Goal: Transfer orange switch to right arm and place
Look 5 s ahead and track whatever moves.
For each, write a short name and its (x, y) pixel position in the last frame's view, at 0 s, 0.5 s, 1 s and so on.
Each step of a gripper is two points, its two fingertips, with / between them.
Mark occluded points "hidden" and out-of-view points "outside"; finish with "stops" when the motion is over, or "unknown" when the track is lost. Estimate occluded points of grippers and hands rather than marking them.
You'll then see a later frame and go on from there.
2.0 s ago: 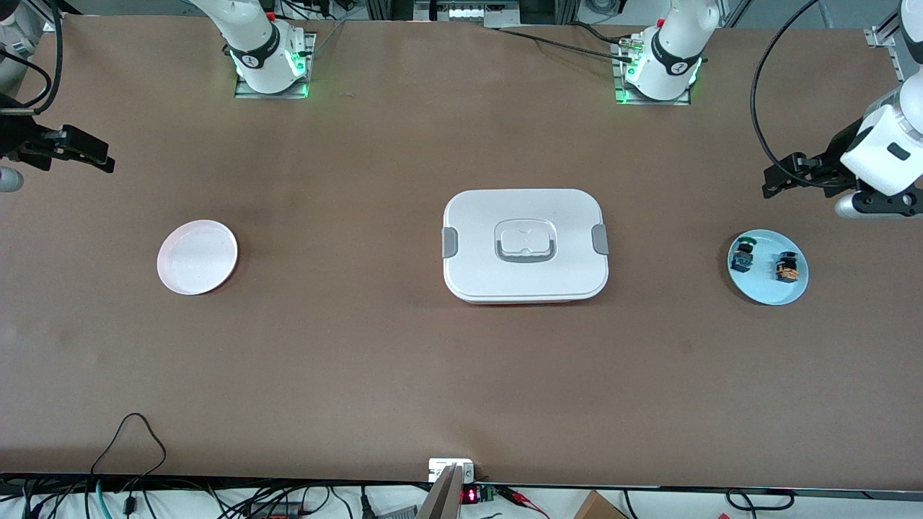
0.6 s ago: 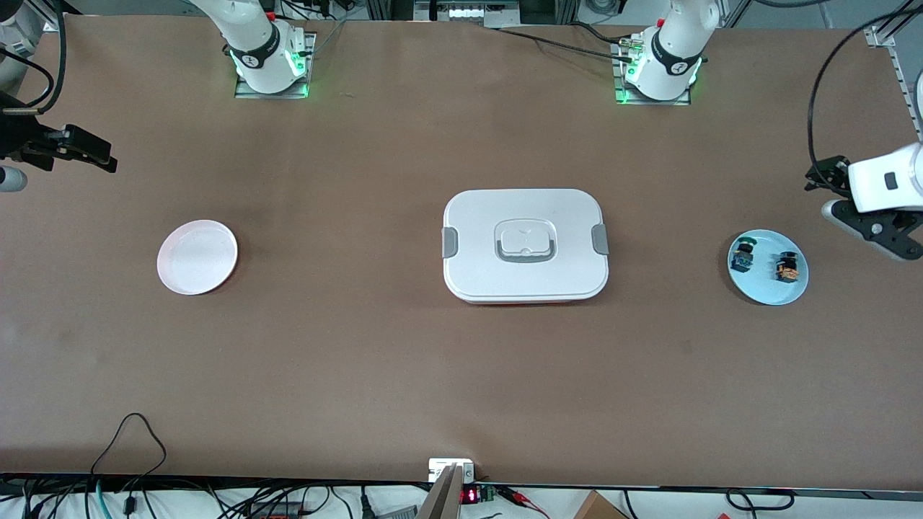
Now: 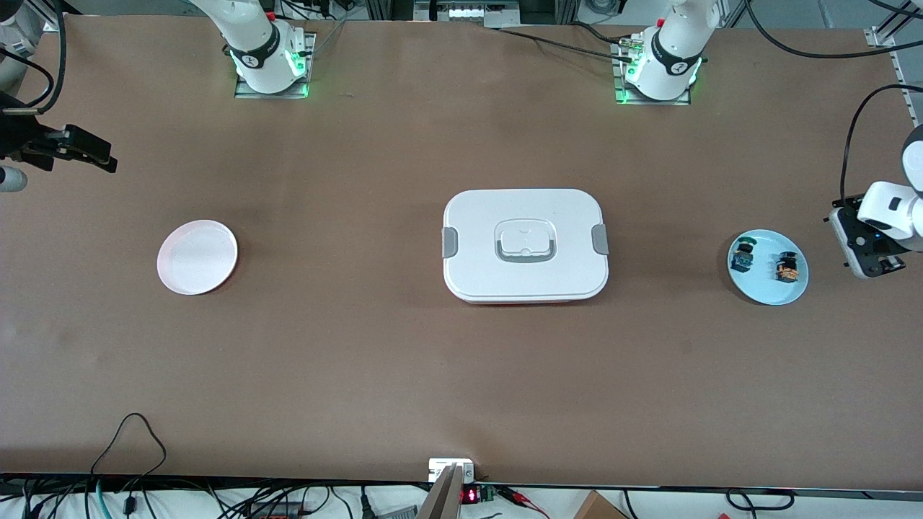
orange and black switch: (787, 267) (787, 267) (787, 267) (787, 267) (787, 268) (786, 269) (783, 268) (760, 260) (689, 248) (573, 226) (452, 209)
robot's left gripper: (829, 221)/(848, 262) (810, 237)/(811, 276) (798, 246)/(795, 282) (792, 250)/(788, 285) (789, 253)/(784, 285) (783, 259)/(779, 284) (786, 258)/(781, 284) (764, 243)/(758, 271) (696, 230)/(689, 261) (570, 197)/(560, 234) (453, 182)/(448, 232)
robot's right gripper: (54, 165)/(111, 167) (54, 165)/(111, 167) (54, 165)/(111, 167) (54, 165)/(111, 167) (54, 165)/(111, 167) (53, 165)/(111, 167) (60, 171)/(117, 173) (70, 183)/(126, 184) (83, 187)/(136, 187) (145, 186)/(182, 178) (204, 175)/(227, 161)

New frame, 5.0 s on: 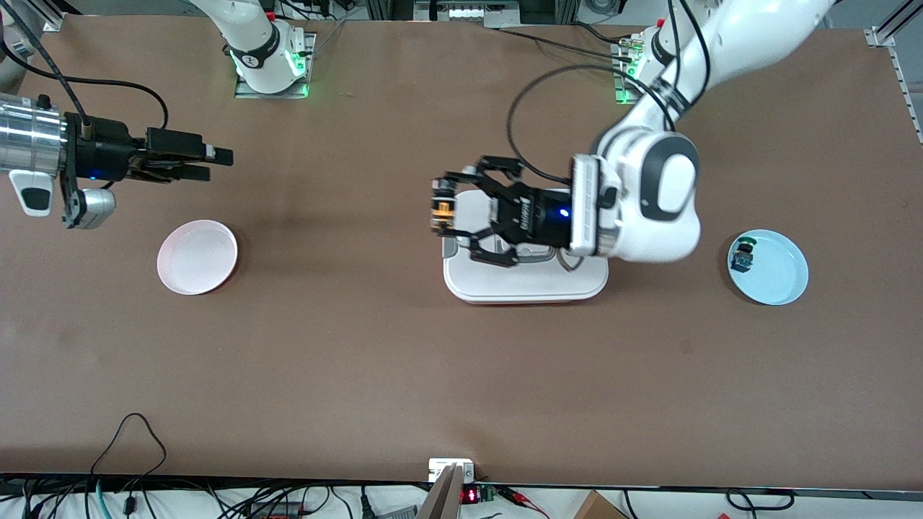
orange and black switch: (443, 208) (349, 168) (329, 158) (312, 150) (312, 150) (312, 150) (312, 150) (310, 150) (310, 150) (308, 150) (288, 162)
robot's left gripper: (443, 179)/(439, 229) (343, 142)/(348, 193) (301, 122)/(311, 172) (301, 124)/(311, 175) (300, 124)/(311, 174) (299, 122)/(310, 174) (299, 123)/(310, 174) (298, 122)/(309, 173) (297, 117)/(309, 174) (318, 109)/(338, 189) (431, 143)/(440, 239)
robot's right gripper: (209, 175)/(230, 160) (255, 175)/(260, 158) (280, 159)/(275, 147) (307, 150)/(299, 148) (316, 145)/(308, 145) (319, 148)/(309, 150) (322, 141)/(313, 142) (321, 139)/(315, 139) (321, 138)/(315, 138) (321, 139)/(315, 138) (296, 155)/(296, 152)

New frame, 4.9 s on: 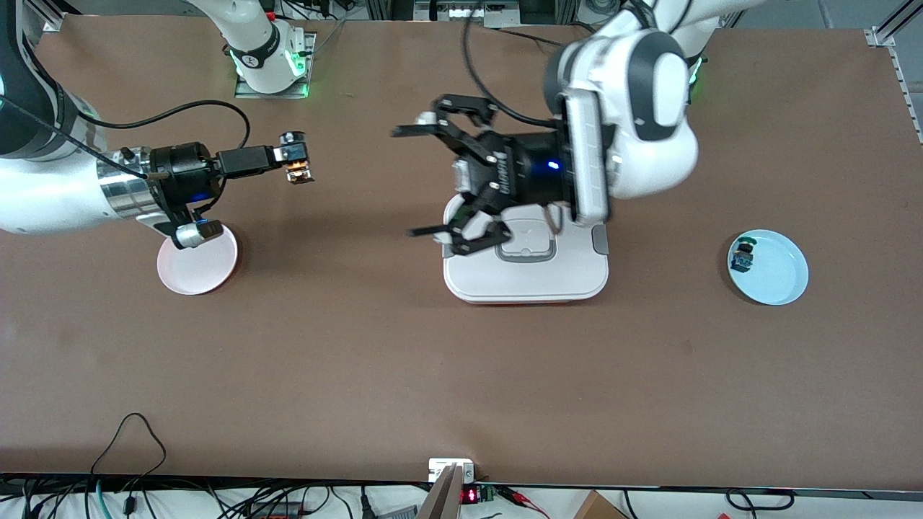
orange and black switch: (296, 159) (261, 173) (225, 193) (197, 217) (185, 232) (191, 246) (195, 252) (200, 247) stops
robot's left gripper: (394, 136)/(407, 229) (534, 191)/(527, 265) (679, 234)/(673, 288) (765, 264)/(756, 308) (869, 268)/(852, 314) outside (864, 123)/outside (809, 118)/(877, 136) (763, 161)/(822, 174) (749, 184)/(804, 191) (751, 182)/(807, 189)
robot's right gripper: (306, 152)/(305, 150) (268, 166)/(275, 162) (217, 193)/(231, 186) (186, 222)/(199, 209) (169, 237)/(180, 222) (181, 255)/(189, 239) (183, 261)/(190, 245) (193, 255)/(199, 240) (188, 260)/(198, 234) (160, 276)/(184, 242) (140, 271)/(177, 244)

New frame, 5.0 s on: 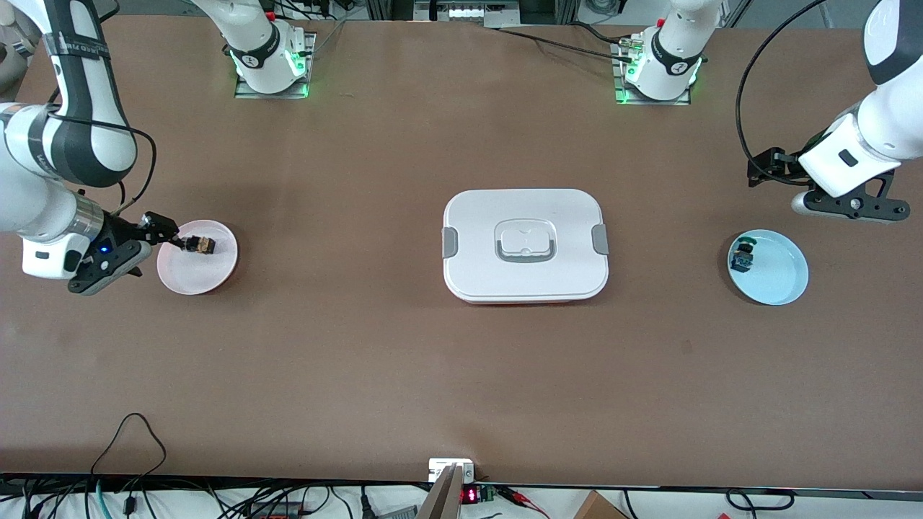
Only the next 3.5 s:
robot's left gripper: (751, 182)/(807, 189) (754, 180)/(810, 187) (772, 186)/(829, 191) (776, 185)/(832, 190) (787, 181)/(844, 183) (787, 181)/(843, 183) (788, 183)/(846, 185) (779, 186)/(834, 189)
robot's right gripper: (139, 269)/(178, 244) (121, 220)/(166, 212) (107, 215)/(160, 213) (82, 207)/(138, 208) (82, 194)/(137, 196) (72, 193)/(125, 195) (58, 189)/(114, 191) (52, 186)/(108, 190)

